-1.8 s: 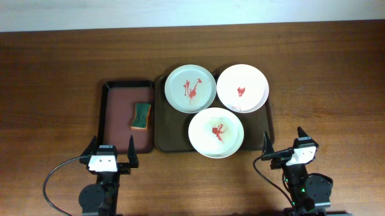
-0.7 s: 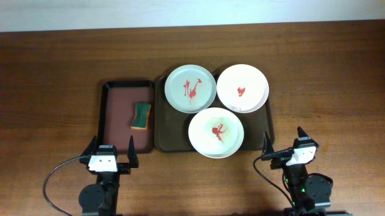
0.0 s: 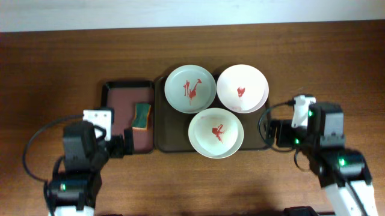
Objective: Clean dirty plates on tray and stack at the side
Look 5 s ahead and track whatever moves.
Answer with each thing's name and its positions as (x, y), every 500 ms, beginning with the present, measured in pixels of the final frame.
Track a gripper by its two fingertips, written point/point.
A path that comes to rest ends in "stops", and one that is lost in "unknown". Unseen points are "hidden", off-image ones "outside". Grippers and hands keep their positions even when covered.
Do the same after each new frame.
green and orange sponge: (141, 116) (141, 116) (141, 117) (139, 121) (138, 127) (137, 125) (123, 83) (122, 79) (126, 88) (153, 105) (199, 114)
robot's left gripper: (98, 131)/(131, 131) (114, 98)/(141, 101) (137, 116)/(150, 119) (138, 125)/(138, 125) (139, 128)/(139, 128) (139, 128)/(139, 128) (122, 88)/(122, 88) (119, 80)/(119, 80) (120, 83)/(120, 83) (134, 118)/(134, 118) (211, 114)/(211, 114)
robot's right gripper: (265, 125)/(295, 125) (261, 117)/(291, 117) (259, 117)/(289, 117) (253, 124)/(281, 125) (237, 134)/(246, 135) (242, 136)/(242, 136) stops

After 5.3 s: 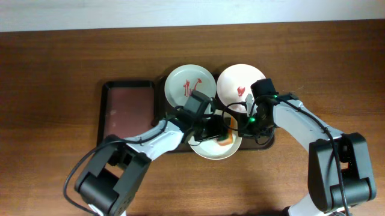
green and orange sponge: (226, 131) (186, 123) (146, 114) (139, 120) (140, 118) (140, 122) stops
cream plate: (214, 134) (214, 135) (214, 135) (214, 135) (214, 135) (217, 135) (225, 125) (218, 100) (290, 89) (303, 105) (302, 106)
robot's left gripper: (226, 131)/(226, 131) (201, 125)/(201, 125) (142, 109)/(142, 109) (130, 119)/(145, 119) (128, 120)/(147, 121) (137, 128)/(141, 128) (124, 126)/(152, 126) stops
robot's right gripper: (240, 136)/(240, 136) (239, 136)/(239, 136) (239, 136)/(240, 136) (240, 136)/(240, 136) (240, 137)/(240, 137) (240, 139)/(240, 139) (247, 119)/(248, 119) (235, 97)/(235, 97) (315, 94)/(315, 94) (324, 111)/(333, 118) (223, 101)/(238, 100)

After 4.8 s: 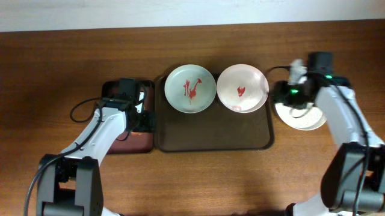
green and orange sponge: (140, 123) (140, 123) (140, 123) (140, 123) (140, 123) (140, 122) (133, 92) (123, 65) (109, 54) (112, 59) (134, 106)
pale blue plate: (190, 89) (190, 89) (193, 121) (199, 117) (196, 121) stops
robot's left gripper: (124, 125)/(152, 126) (124, 125)/(152, 126) (124, 125)/(152, 126) (124, 125)/(152, 126) (127, 113)/(153, 114) (141, 120)/(141, 120) (134, 92)/(134, 92) (122, 71)/(122, 71) (107, 53)/(107, 53) (110, 58)/(110, 58) (139, 115)/(139, 115)
robot's right gripper: (271, 97)/(285, 101) (209, 103)/(219, 106) (218, 128)/(218, 128) (225, 120)/(227, 120) (221, 125)/(221, 125) stops

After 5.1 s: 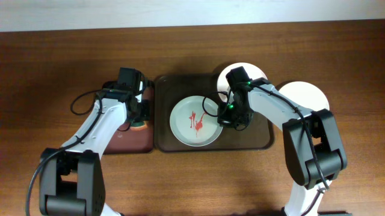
green and orange sponge: (140, 118) (193, 111) (198, 115) (201, 120) (181, 120) (177, 109) (201, 129) (174, 114) (154, 114) (149, 117) (149, 122)
robot's left gripper: (139, 115)/(139, 115) (199, 112)/(199, 112) (210, 116)/(210, 116) (204, 119)/(204, 119) (181, 120)/(181, 120) (179, 107)/(179, 107) (204, 130)/(204, 130) (172, 108)/(172, 108) (129, 114)/(129, 114) (147, 118)/(149, 119) (147, 131)/(147, 131)

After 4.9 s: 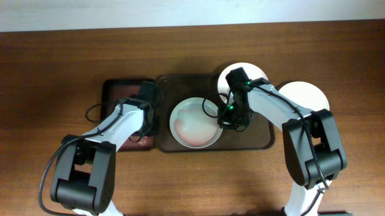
green and orange sponge: (149, 122) (150, 122) (150, 122) (150, 122) (150, 122) (150, 122) hidden hidden hidden (135, 122) (135, 122)
pale blue plate: (196, 122) (196, 123) (201, 116) (210, 94) (247, 93) (282, 100) (304, 104) stops
pinkish white plate: (243, 87) (248, 86) (248, 86) (248, 86) (248, 86) (248, 86) (248, 86) (246, 86) (237, 87) (235, 88) (214, 108)
large dark brown tray: (215, 113) (221, 112) (221, 112) (221, 112) (221, 112) (221, 112) (221, 112) (218, 112) (208, 113) stops
small black tray of reddish water: (128, 115) (134, 115) (134, 115) (134, 115) (134, 115) (134, 115) (134, 115) (131, 115) (121, 115) stops
robot's left gripper: (141, 131)/(150, 132) (140, 115)/(159, 115) (124, 118)/(152, 115) (124, 118)/(152, 115) (124, 118)/(152, 115) (124, 119)/(152, 116) (176, 115)/(176, 115) (162, 115)/(162, 115) (153, 117)/(153, 117) (121, 99)/(138, 96) (117, 117)/(139, 112)
robot's right gripper: (221, 127)/(221, 127) (221, 127)/(221, 128) (230, 114)/(230, 114) (230, 90)/(230, 90) (285, 92)/(285, 92) (310, 108)/(320, 117) (288, 107)/(298, 113) (288, 109)/(297, 114) (284, 109)/(293, 114) (254, 96)/(266, 100) (248, 104)/(253, 106)

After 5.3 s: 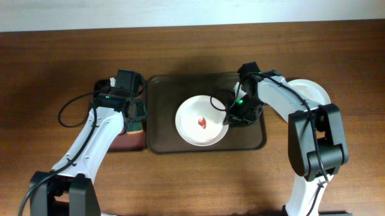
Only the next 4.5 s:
green and orange sponge: (135, 122) (135, 122) (134, 120) (132, 117) (124, 89) (114, 78) (125, 92) (141, 101) (181, 113) (186, 119)
pinkish white plate: (202, 121) (201, 121) (201, 118) (200, 114) (200, 113) (200, 113) (200, 113) (193, 118) (189, 120) (188, 121)
robot's left gripper: (117, 117)/(139, 112) (117, 117)/(139, 112) (118, 120)/(139, 116) (133, 124)/(133, 124) (124, 93)/(124, 93) (115, 83)/(115, 83) (120, 89)/(120, 89) (137, 117)/(137, 117) (185, 114)/(185, 114) (194, 126)/(194, 126)
robot's right gripper: (225, 124)/(230, 126) (219, 114)/(226, 114) (225, 120)/(225, 120) (225, 120)/(225, 120) (225, 120)/(225, 120) (225, 120)/(225, 120) (225, 120)/(225, 120) (224, 121)/(224, 121) (213, 124)/(213, 124) (213, 124)/(214, 124)

